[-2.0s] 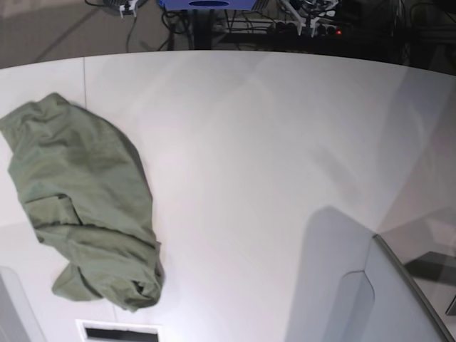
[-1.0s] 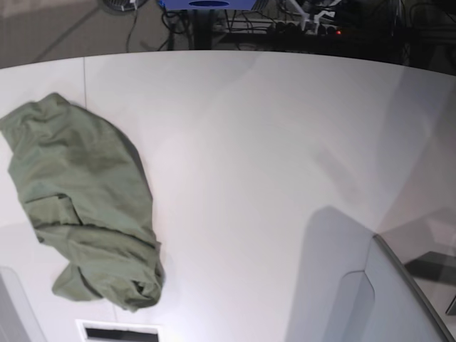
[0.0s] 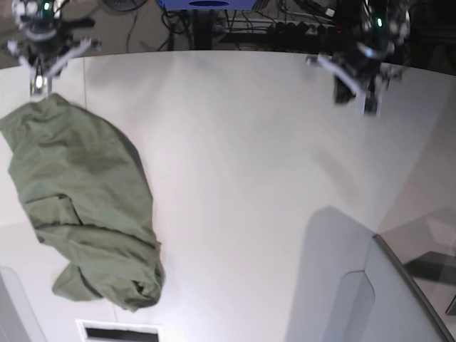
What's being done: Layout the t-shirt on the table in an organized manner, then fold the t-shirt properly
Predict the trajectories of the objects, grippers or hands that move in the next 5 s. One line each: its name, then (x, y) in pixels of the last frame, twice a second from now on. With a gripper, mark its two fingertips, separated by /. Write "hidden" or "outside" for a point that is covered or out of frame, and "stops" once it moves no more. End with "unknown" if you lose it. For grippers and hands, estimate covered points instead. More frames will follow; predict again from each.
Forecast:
green t-shirt: (88, 202) (88, 202) (88, 202) (88, 202) (88, 202) (88, 202) (103, 204) (149, 192) (198, 153) (202, 151) (202, 151)
robot's left gripper: (338, 111)/(338, 111) (341, 135)/(341, 135) (331, 171)/(331, 171) (164, 210)/(158, 208) (135, 193)/(121, 179) (151, 177)/(150, 177) (283, 200)/(283, 200) (277, 198)/(277, 198) (228, 217)/(227, 217) (320, 223)/(320, 223) (384, 151)/(384, 151)
robot's right gripper: (61, 89)/(61, 89) (115, 233)/(96, 238) (115, 235)/(100, 237) (33, 211)/(30, 210) (12, 166)/(8, 165) (35, 193)/(32, 193) (76, 209)/(73, 209) (183, 191)/(182, 192) (182, 202)/(168, 207) (214, 215)/(190, 229) (242, 213)/(215, 236)

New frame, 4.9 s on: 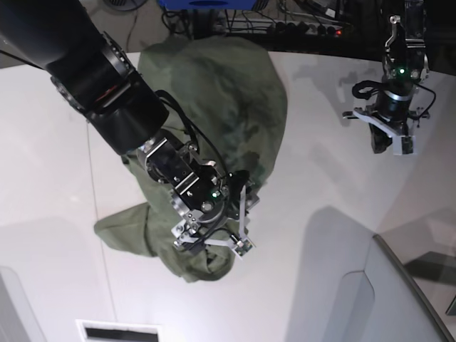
green t-shirt: (202, 151) (201, 151) (197, 154) (181, 176) (159, 207) (146, 220) (141, 207) (137, 196) (135, 191) (134, 189) (115, 179)
robot's left gripper: (379, 152)/(378, 152) (385, 149)/(385, 149) (385, 152)/(385, 152) (379, 158)/(379, 158) (387, 163)/(387, 163) (386, 167)/(386, 167) (366, 177)/(366, 177) (361, 175)/(361, 175) (377, 163)/(377, 163) (385, 155)/(385, 155) (383, 157)/(383, 157)
robot's right gripper: (247, 212)/(216, 238) (222, 220)/(221, 220) (205, 262)/(204, 263) (54, 319)/(53, 319) (249, 245)/(247, 245) (241, 179)/(240, 180) (125, 126)/(124, 126) (198, 162)/(159, 171) (232, 154)/(200, 171) (161, 200)/(161, 201) outside

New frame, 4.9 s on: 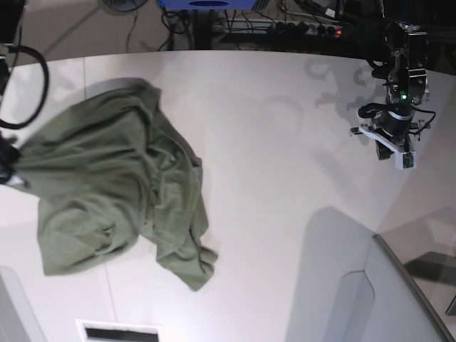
green t-shirt: (118, 181) (105, 173) (97, 170) (95, 170) (98, 167) (108, 156) (114, 150) (115, 150) (116, 152) (120, 162) (119, 156)
robot's left gripper: (383, 157)/(383, 157) (371, 156)/(371, 156) (371, 163)/(371, 163) (373, 160)/(373, 160) (373, 162)/(373, 162) (373, 170)/(372, 170) (351, 189)/(351, 189) (270, 237)/(270, 237) (179, 198)/(178, 198) (237, 166)/(237, 165) (163, 159)/(163, 158)
robot's right gripper: (5, 168)/(5, 168) outside (157, 177)/(126, 177) (173, 155)/(143, 159) (185, 160)/(183, 160) (202, 94)/(200, 94) (217, 62)/(198, 68) (101, 155)/(87, 150) (74, 112)/(74, 112) (39, 153)/(39, 153) (40, 210)/(40, 210)

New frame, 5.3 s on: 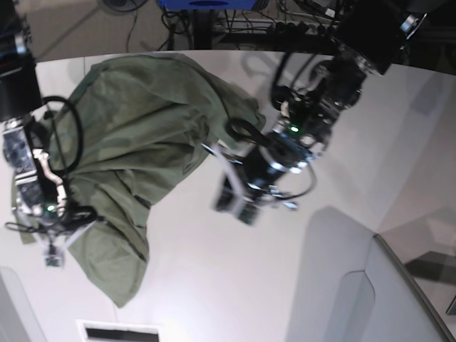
green t-shirt: (118, 152) (118, 152) (118, 152) (118, 152) (118, 152) (118, 152) (123, 153) (158, 158) (166, 155) (171, 153) (171, 153)
robot's left gripper: (216, 205)/(216, 205) (342, 172)/(342, 172) (345, 169)/(345, 169) (344, 167)/(344, 167) (346, 161)/(346, 161) (348, 161)/(348, 161) (347, 161)/(347, 161) (348, 161)/(348, 161) (343, 165)/(342, 165) (327, 165)/(327, 165) (329, 163)/(329, 163)
robot's right gripper: (68, 232)/(67, 232) (118, 237)/(94, 241) (136, 252)/(111, 256) (148, 235)/(121, 241) (143, 243)/(143, 243) (157, 254)/(128, 265) (133, 238)/(131, 239) (224, 255)/(222, 256) (156, 252)/(129, 260) (136, 217)/(103, 220) (160, 175)/(130, 172)

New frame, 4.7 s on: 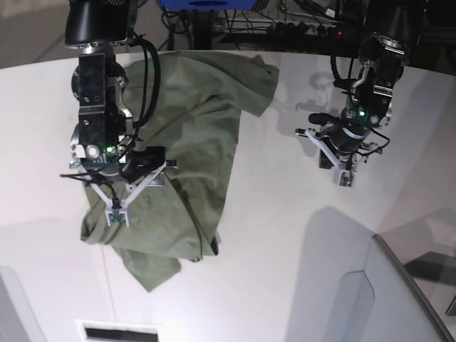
green t-shirt: (171, 153) (171, 153) (171, 153) (170, 156) (167, 162) (167, 162) (146, 168) (96, 160) (89, 162) stops
robot's left gripper: (324, 166)/(324, 166) (330, 164)/(330, 164) (331, 164)/(330, 164) (327, 167)/(327, 167) (321, 177)/(321, 177) (280, 169)/(280, 169) (293, 162)/(293, 162) (310, 150)/(310, 149) (318, 145)/(318, 145) stops
robot's right gripper: (154, 183)/(122, 182) (160, 169)/(136, 167) (146, 204)/(145, 204) (114, 319)/(87, 318) (112, 254)/(86, 256) (125, 128)/(125, 128) (84, 132)/(84, 132) (28, 158)/(26, 158) (167, 169)/(140, 175) (179, 172)/(152, 180) (164, 175)/(162, 176)

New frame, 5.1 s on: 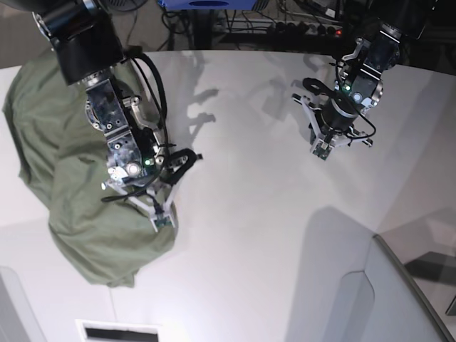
green t-shirt: (89, 162) (85, 163) (83, 164) (83, 164) (83, 164) (83, 164) (84, 164) (86, 163) (99, 162) (118, 162) (118, 162)
robot's left gripper: (316, 144)/(316, 144) (316, 145)/(316, 145) (317, 150)/(316, 149) (316, 149)/(316, 149) (316, 149)/(316, 149) (317, 149)/(317, 149) (317, 147)/(317, 147) (318, 145)/(318, 145) (319, 160)/(319, 160) (321, 189)/(321, 189) (217, 228)/(217, 228)
robot's right gripper: (167, 185)/(165, 185) (101, 196)/(99, 196) (94, 203)/(68, 202) (132, 177)/(112, 181) (120, 171)/(101, 175) (117, 166)/(94, 183) (114, 173)/(92, 190) (119, 175)/(113, 181) (195, 177)/(194, 178) (221, 158)/(204, 175) (99, 142)/(99, 142)

